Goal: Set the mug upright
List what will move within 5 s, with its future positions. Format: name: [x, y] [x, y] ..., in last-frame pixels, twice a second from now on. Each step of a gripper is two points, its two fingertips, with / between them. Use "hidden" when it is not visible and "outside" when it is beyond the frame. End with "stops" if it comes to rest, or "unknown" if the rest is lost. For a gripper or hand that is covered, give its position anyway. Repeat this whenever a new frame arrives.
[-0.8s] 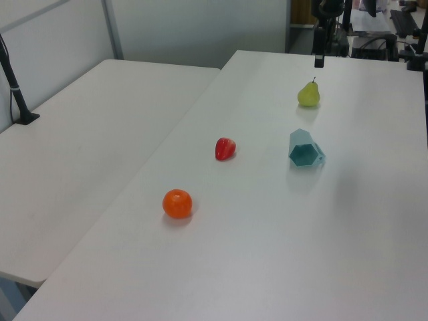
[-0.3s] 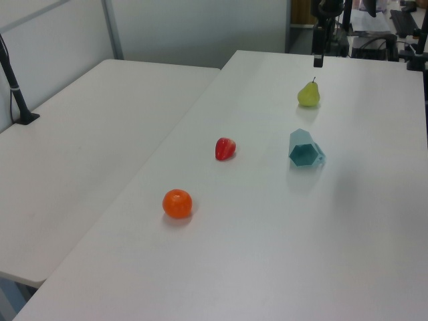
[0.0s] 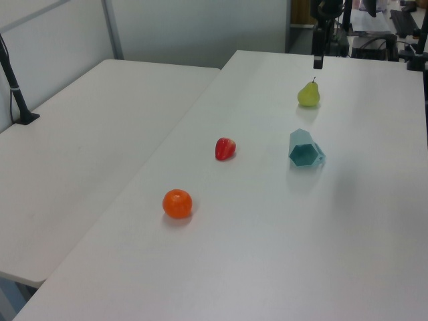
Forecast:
teal hexagonal mug: [305, 148] [305, 148] [305, 148] [305, 148] [305, 147] [310, 135] [312, 127] [301, 144] [291, 162] stops
robot gripper: [318, 68]/[324, 54] [310, 108]/[314, 92] [302, 145]/[305, 127] [296, 165]/[299, 146] [297, 157]/[299, 149] [301, 142]/[303, 135] [305, 127]/[306, 120] [298, 134]/[296, 128] [293, 151]/[287, 142] [293, 137]/[287, 123] [303, 93]/[302, 78]

